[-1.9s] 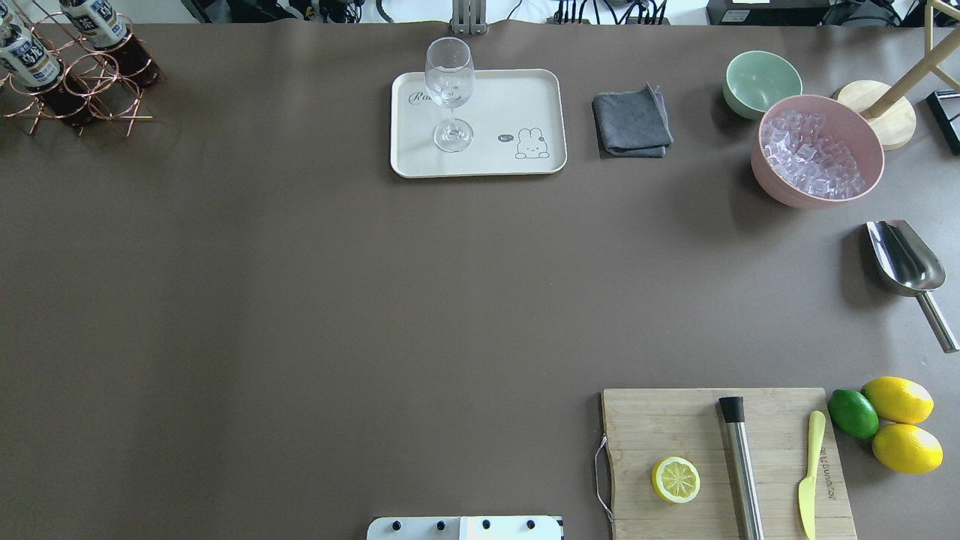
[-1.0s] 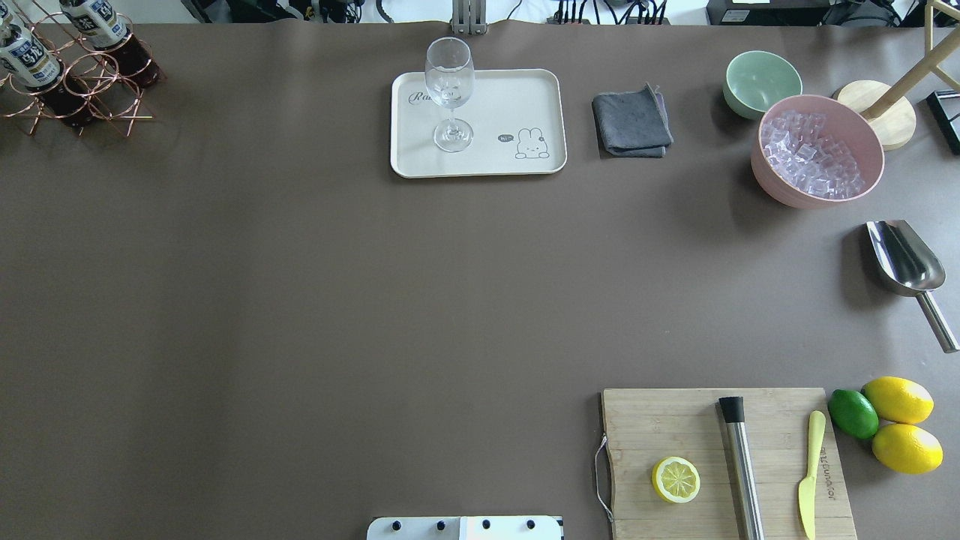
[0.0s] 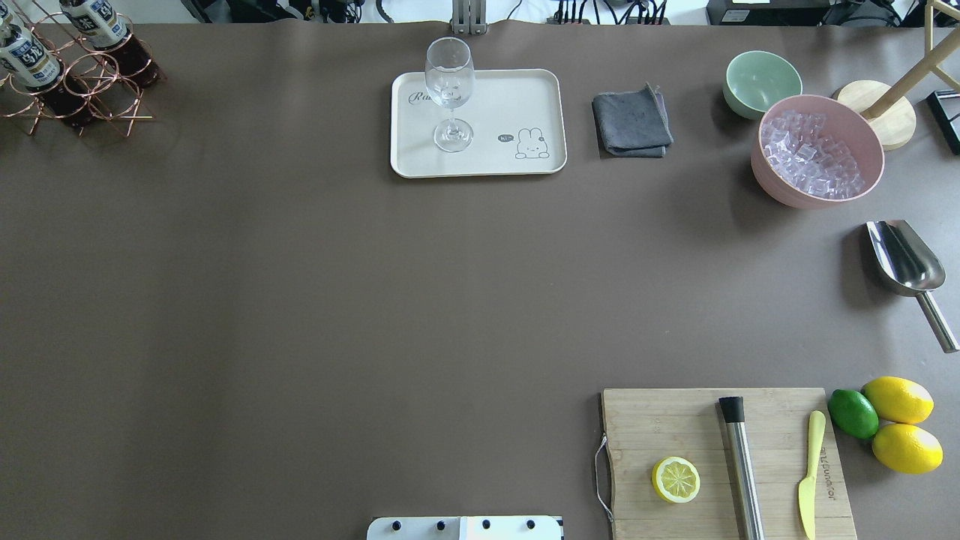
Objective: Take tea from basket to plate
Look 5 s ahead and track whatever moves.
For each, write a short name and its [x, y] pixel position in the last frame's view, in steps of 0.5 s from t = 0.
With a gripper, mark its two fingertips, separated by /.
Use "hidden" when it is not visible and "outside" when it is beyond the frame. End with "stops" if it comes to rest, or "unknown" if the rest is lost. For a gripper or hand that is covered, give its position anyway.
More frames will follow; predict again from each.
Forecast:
robot's right gripper: outside outside outside [916, 200]/[958, 176] [865, 198]/[893, 166] [823, 186]/[839, 143] [740, 153]/[750, 102] [725, 156]/[733, 107] [748, 163]/[761, 125] [764, 166]/[777, 129] [775, 156]/[793, 120]

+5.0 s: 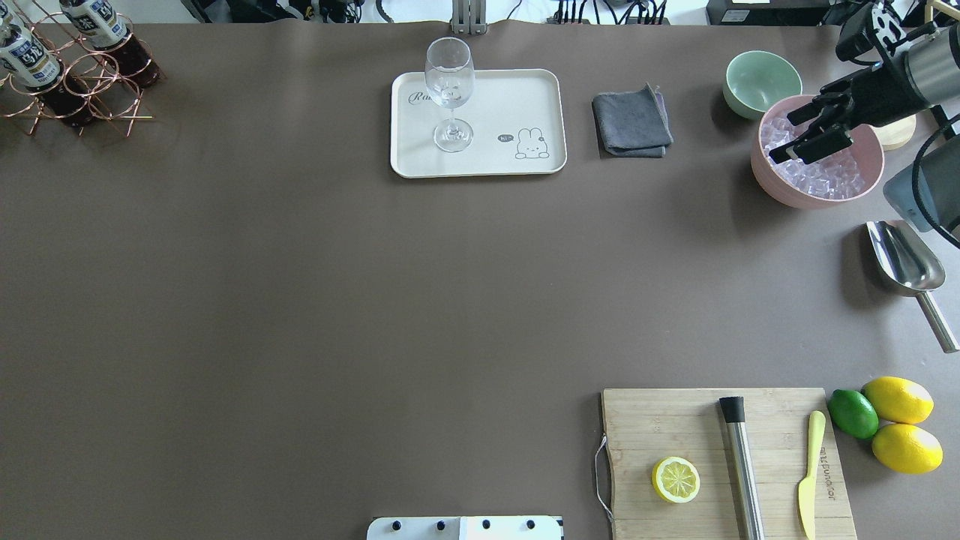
copper wire basket: [63, 81] [63, 81] [63, 81] [63, 81] [63, 81] [63, 81] [63, 81] [62, 81] [60, 80] [56, 90] [67, 113]
tea bottle with white cap: [110, 36] [110, 36] [110, 36] [110, 36] [110, 36] [110, 36] [110, 36] [110, 36] [109, 37] [101, 45] [113, 61]
tea bottle with white cap: [39, 67] [39, 67] [39, 67] [39, 67] [39, 67] [39, 67] [39, 67] [38, 67] [35, 68] [24, 84] [39, 111]
robot's right gripper: [774, 154]/[792, 118] [726, 140]/[739, 92] [682, 151]/[692, 101] [634, 168]/[648, 121] [600, 181]/[617, 134] [593, 198]/[608, 151] [589, 203]/[604, 156] [586, 195]/[600, 144] [588, 186]/[602, 135] stops

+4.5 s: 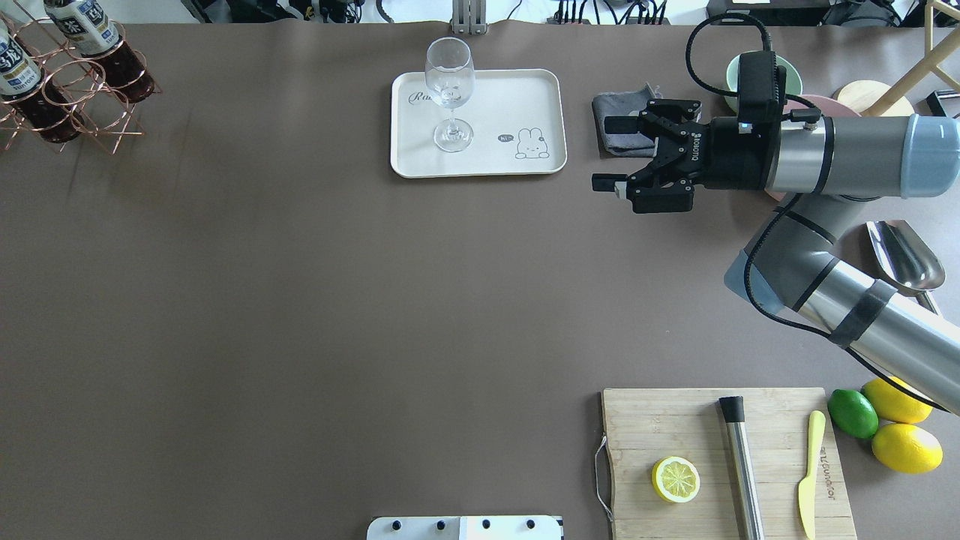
copper wire basket: [55, 90] [67, 113] [79, 136] [113, 161] [231, 200] [400, 260] [462, 272] [476, 279] [476, 295] stops
tea bottle with white cap: [101, 45] [113, 60] [125, 76] [162, 96] [288, 143] [460, 214] [517, 223] [531, 232] [537, 256] stops
tea bottle with white cap: [24, 84] [39, 110] [54, 137] [94, 165] [222, 209] [398, 277] [457, 291] [471, 300] [472, 315] stops
tea bottle with white cap: hidden hidden hidden [28, 141] [142, 168] [327, 228] [389, 239] [408, 244] hidden hidden hidden
robot's left gripper: outside outside outside [83, 64]/[76, 43] [238, 126]/[235, 105] [365, 172]/[362, 152] [436, 217]/[434, 198] [460, 232]/[458, 213] [464, 240]/[462, 221] stops
robot's right gripper: [589, 181]/[602, 128] [592, 182]/[605, 129] [593, 181]/[607, 128] [594, 182]/[608, 128] [600, 184]/[613, 131] [608, 189]/[620, 136] [624, 196]/[635, 141] [625, 193]/[637, 138] [624, 193]/[636, 138] [614, 202]/[625, 147] [576, 228]/[586, 172]

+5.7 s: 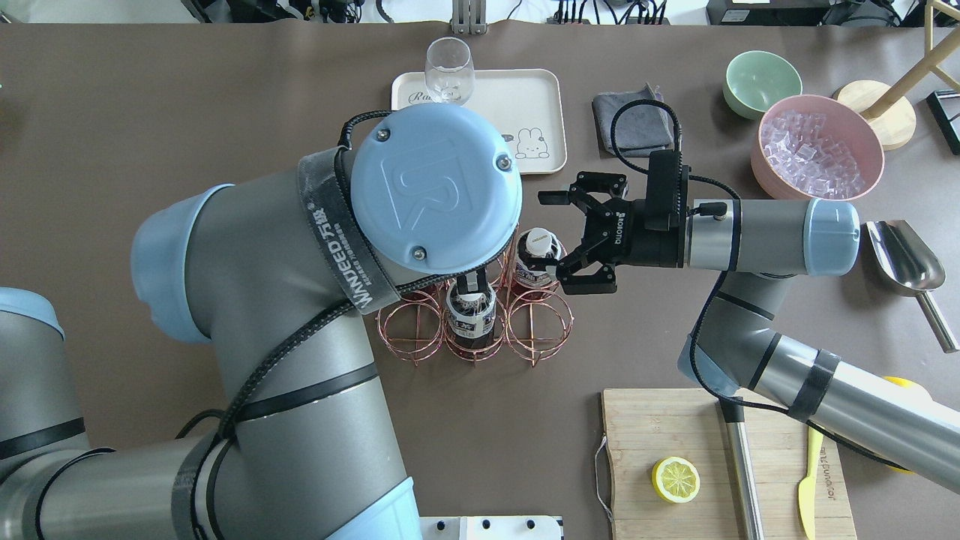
copper wire basket: [474, 299] [474, 299] [474, 299] [474, 299] [471, 299] [470, 299] [470, 299] [470, 299] [470, 299] [471, 288] [445, 262]
tea bottle with white cap: [537, 261] [537, 260] [536, 260] [535, 260] [531, 258] [537, 244] [544, 230] [551, 214] [570, 179] [564, 106] [543, 70]
tea bottle with white cap: [471, 318] [471, 318] [471, 318] [471, 318] [467, 317] [466, 316] [466, 316] [466, 316] [466, 316] [466, 306] [438, 280]
tea bottle with white cap: hidden hidden hidden hidden hidden hidden hidden [406, 262] [406, 262] [403, 252] [373, 228]
robot's left gripper: [469, 243]/[467, 224] [469, 243]/[467, 223] [468, 242]/[466, 223] [465, 240]/[463, 221] [463, 239]/[461, 220] [460, 239]/[458, 220] [459, 238]/[457, 219] [457, 235]/[455, 215] [456, 233]/[455, 214] [452, 226]/[451, 207] [429, 197]/[428, 177]
robot's right gripper: [530, 257]/[542, 198] [518, 268]/[531, 208] [526, 266]/[538, 211] [533, 253]/[538, 228] [527, 250]/[532, 227] [529, 250]/[534, 227] [535, 229]/[540, 206] [546, 184]/[553, 160] [581, 110]/[590, 86] [576, 33]/[589, 13] [531, 36]/[546, 19]

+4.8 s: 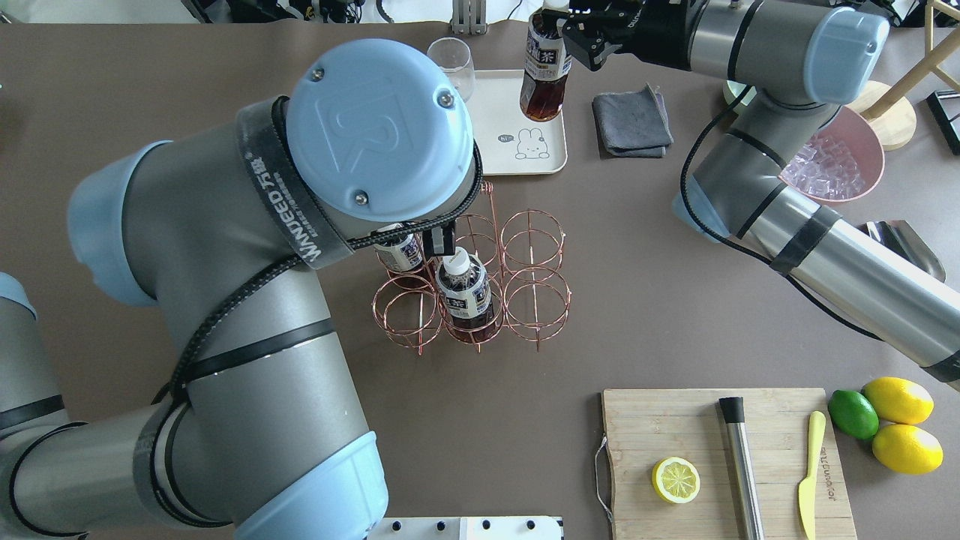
copper wire basket: [473, 278] [414, 245] [356, 212] [296, 179] [105, 89] [51, 72] [47, 65] [56, 77] [70, 76] stops
tea bottle with white cap: [546, 63] [540, 77] [534, 91] [528, 105] stops
tea bottle with white cap: [466, 295] [406, 262] [345, 228] [283, 194] [75, 92] [24, 91] [21, 84] [23, 87] [36, 80] stops
tea bottle with white cap: [399, 243] [344, 211] [289, 180] [232, 147] [39, 48] hidden hidden hidden [6, 42] stops
robot's left gripper: [445, 213]/[444, 193] [391, 168]/[390, 148] [271, 111]/[271, 91] [121, 41]/[122, 22] outside outside outside outside outside outside outside
robot's right gripper: [549, 19]/[563, 1] [524, 55]/[538, 39] [529, 74]/[542, 59] [526, 77]/[540, 61] [518, 88]/[548, 55] [510, 91]/[546, 46] [523, 103]/[555, 55] [597, 120]/[625, 78] [740, 217]/[764, 176] [909, 263]/[944, 230] outside

